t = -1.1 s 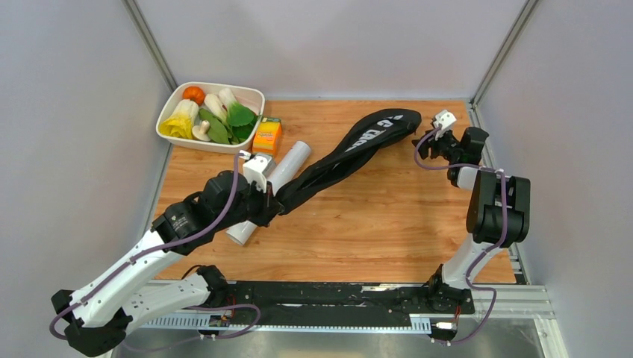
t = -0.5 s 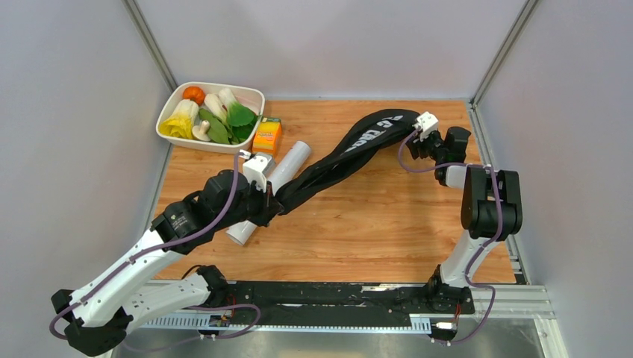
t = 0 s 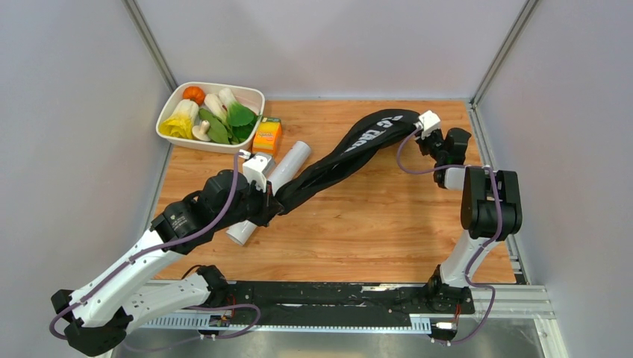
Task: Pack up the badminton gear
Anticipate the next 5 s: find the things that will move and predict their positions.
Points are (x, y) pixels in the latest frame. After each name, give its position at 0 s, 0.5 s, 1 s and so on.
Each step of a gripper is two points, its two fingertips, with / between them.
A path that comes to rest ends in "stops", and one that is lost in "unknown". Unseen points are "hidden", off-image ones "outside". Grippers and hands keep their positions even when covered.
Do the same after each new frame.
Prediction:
black Crossway racket bag: (352, 153) (352, 153) (354, 152) (358, 153) (367, 150) (370, 150) (373, 149) (375, 148) (377, 147) (379, 151) (380, 160)
robot's left gripper: (282, 206)/(282, 206) (282, 206)/(282, 206) (285, 205)/(285, 205) (290, 206)/(290, 206) (295, 208)/(295, 208) (298, 208)/(298, 208) (294, 208)/(294, 208) (295, 210)/(295, 210) (294, 209)/(294, 209) (304, 213)/(305, 213) (298, 211)/(313, 218)
robot's right gripper: (417, 131)/(419, 130) (412, 135)/(412, 135) (403, 136)/(403, 136) (374, 151)/(374, 151) (348, 178)/(348, 178) (322, 200)/(322, 200) (302, 209)/(302, 209) (293, 217)/(293, 216) (291, 216)/(296, 212) (315, 224)/(339, 205) (352, 208)/(382, 200)

